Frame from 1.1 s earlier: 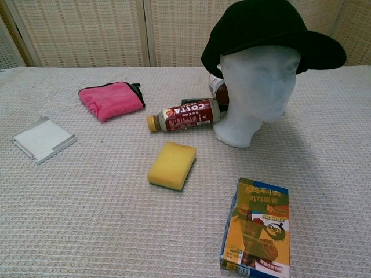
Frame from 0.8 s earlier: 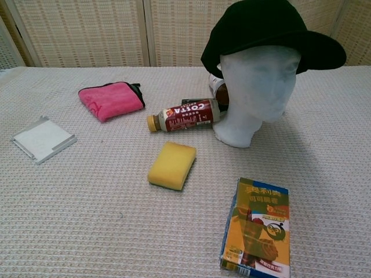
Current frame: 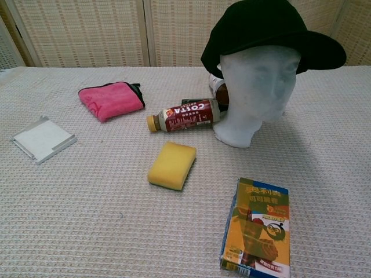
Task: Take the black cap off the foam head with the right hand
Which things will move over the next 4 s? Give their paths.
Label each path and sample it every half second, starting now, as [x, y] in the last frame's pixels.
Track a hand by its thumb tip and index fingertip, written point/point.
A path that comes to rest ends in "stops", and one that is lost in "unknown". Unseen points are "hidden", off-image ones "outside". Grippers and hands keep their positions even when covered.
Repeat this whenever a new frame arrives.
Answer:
black baseball cap: [269, 36] [269, 36] [267, 35] [271, 21] [273, 9] [313, 24] [340, 83] [333, 109] [329, 128]
right five-fingered robot hand: outside [310, 75]/[299, 25] [291, 54]/[298, 26] [303, 30]/[305, 2] outside outside outside [357, 142]/[359, 107] outside

